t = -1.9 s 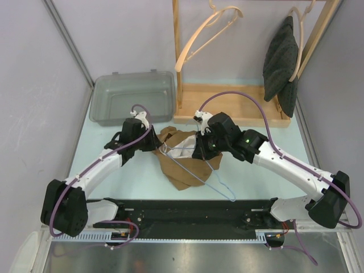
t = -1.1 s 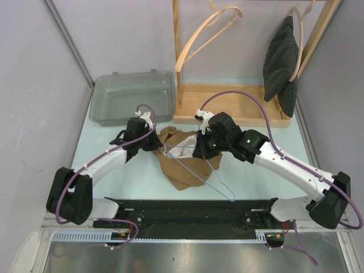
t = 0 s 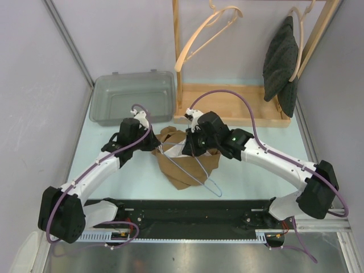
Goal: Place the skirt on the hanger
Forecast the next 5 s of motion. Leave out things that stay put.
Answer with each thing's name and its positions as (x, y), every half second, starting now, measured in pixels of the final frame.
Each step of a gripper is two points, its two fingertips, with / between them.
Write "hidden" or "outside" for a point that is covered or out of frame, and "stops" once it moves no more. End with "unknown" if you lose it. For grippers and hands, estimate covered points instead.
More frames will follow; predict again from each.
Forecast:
brown skirt with white lining: (186, 158) (185, 158) (184, 159) (182, 160) (182, 161) (181, 163) (181, 163) (181, 162) (178, 162) stops
light blue wire hanger: (188, 158) (184, 156) (183, 157) (185, 161) (185, 162) (184, 162) (179, 155) (176, 153) (173, 155) (174, 157) (175, 160)
robot's left gripper: (160, 143)/(160, 143) (151, 142)/(162, 142) (158, 139)/(168, 146) (170, 149)/(174, 158) (172, 152)/(175, 159) (174, 158)/(174, 158) (169, 151)/(169, 151) (165, 148)/(165, 148) (162, 146)/(163, 148) (162, 140)/(172, 147) (167, 140)/(172, 145)
robot's right gripper: (183, 152)/(183, 152) (176, 152)/(176, 152) (176, 155)/(176, 155) (181, 161)/(181, 161) (181, 163)/(181, 163) (179, 158)/(179, 158) (178, 151)/(180, 148) (185, 150)/(187, 147) (184, 151)/(184, 151) (184, 153)/(184, 153) (181, 158)/(181, 158)

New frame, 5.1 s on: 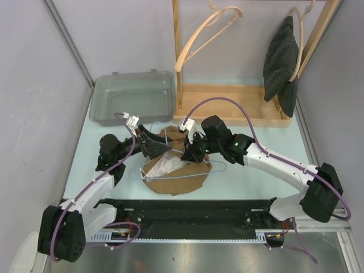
brown skirt with white lining: (177, 163) (177, 163) (177, 163) (177, 163) (177, 162) (177, 162) (177, 162) (178, 161) (184, 156) (184, 153) (185, 161)
light blue wire hanger: (175, 160) (175, 160) (172, 157) (165, 151) (164, 149) (163, 148) (164, 147) (166, 141) (171, 125) (177, 121) (175, 139)
robot's left gripper: (168, 140)/(172, 146) (172, 145)/(173, 147) (173, 147)/(173, 147) (164, 137)/(164, 137) (161, 132)/(161, 132) (161, 132)/(161, 132) (163, 131)/(163, 131) (166, 126)/(166, 126) (170, 108)/(170, 108) (177, 111)/(177, 111) (175, 127)/(175, 127)
robot's right gripper: (181, 158)/(181, 158) (181, 158)/(181, 158) (181, 158)/(182, 155) (194, 147)/(205, 140) (197, 160)/(207, 156) (200, 156)/(206, 154) (204, 164)/(209, 163) (212, 163)/(212, 163) (216, 130)/(216, 130) (210, 124)/(210, 124) (207, 146)/(218, 145)

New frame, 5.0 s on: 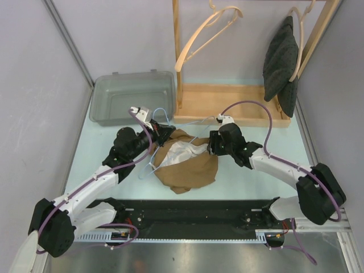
robot's right gripper: (208, 147)/(217, 146) (206, 146)/(213, 144) (202, 146)/(204, 146) (213, 159)/(214, 159) (217, 166)/(219, 165) (209, 158)/(215, 157) (209, 156)/(215, 156) (211, 154)/(214, 154) (212, 149)/(214, 150) (210, 150)/(213, 151) (211, 155)/(217, 156)

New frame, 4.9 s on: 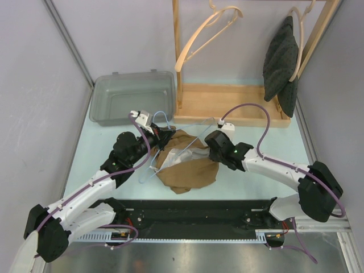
light blue wire hanger: (174, 142) (174, 142) (174, 143) (173, 143) (173, 143) (173, 143) (174, 146) (177, 156) (178, 157) (174, 152) (174, 152)
robot's left gripper: (175, 130)/(175, 130) (175, 130)/(175, 130) (175, 131)/(175, 131) (174, 131)/(174, 131) (174, 131)/(174, 131) (174, 131)/(174, 131) (176, 134)/(176, 134) (180, 146)/(180, 146) (180, 150)/(180, 150) (175, 143)/(175, 143) (176, 144)/(176, 144)
robot's right gripper: (211, 154)/(216, 154) (210, 156)/(216, 157) (210, 153)/(212, 153) (216, 150)/(216, 150) (218, 150)/(219, 150) (216, 154)/(216, 154) (227, 147)/(227, 147) (227, 146)/(227, 146) (225, 144)/(225, 144) (223, 140)/(223, 140) (221, 136)/(222, 137)

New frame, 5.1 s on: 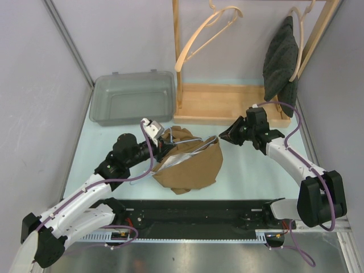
robot's right gripper: (220, 135)/(221, 136) (211, 142)/(212, 142) (204, 137)/(205, 138) (211, 149)/(213, 149) (215, 159)/(220, 160) (215, 161)/(221, 162) (208, 157)/(213, 157) (216, 163)/(216, 163) (218, 152)/(218, 152) (222, 150)/(222, 150) (223, 146)/(223, 146)

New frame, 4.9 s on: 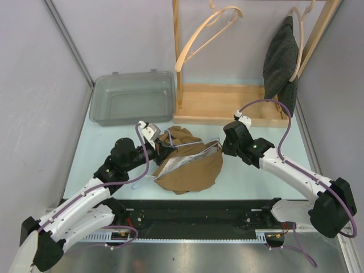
brown skirt with white lining: (188, 161) (188, 161) (188, 161) (188, 161) (189, 161) (189, 161) (189, 161) (184, 161) (181, 164) (196, 153) (210, 142)
light blue wire hanger: (175, 156) (176, 159) (177, 158) (178, 156) (180, 155) (181, 152) (183, 148) (183, 142) (183, 143) (205, 125) (227, 107)
robot's left gripper: (176, 147)/(176, 147) (178, 152)/(178, 152) (179, 149)/(179, 149) (182, 147)/(182, 147) (184, 146)/(184, 146) (186, 142)/(186, 142) (187, 138)/(187, 138) (188, 133)/(188, 133) (188, 138)/(188, 138) (186, 128)/(188, 135) (142, 91)/(163, 105)
robot's right gripper: (224, 147)/(224, 147) (223, 145)/(223, 145) (219, 145)/(219, 145) (215, 145)/(215, 145) (212, 146)/(212, 146) (209, 147)/(212, 147) (215, 132)/(224, 132) (205, 135)/(213, 122) (199, 148)/(201, 131) (197, 141)/(197, 141) (222, 118)/(222, 118)

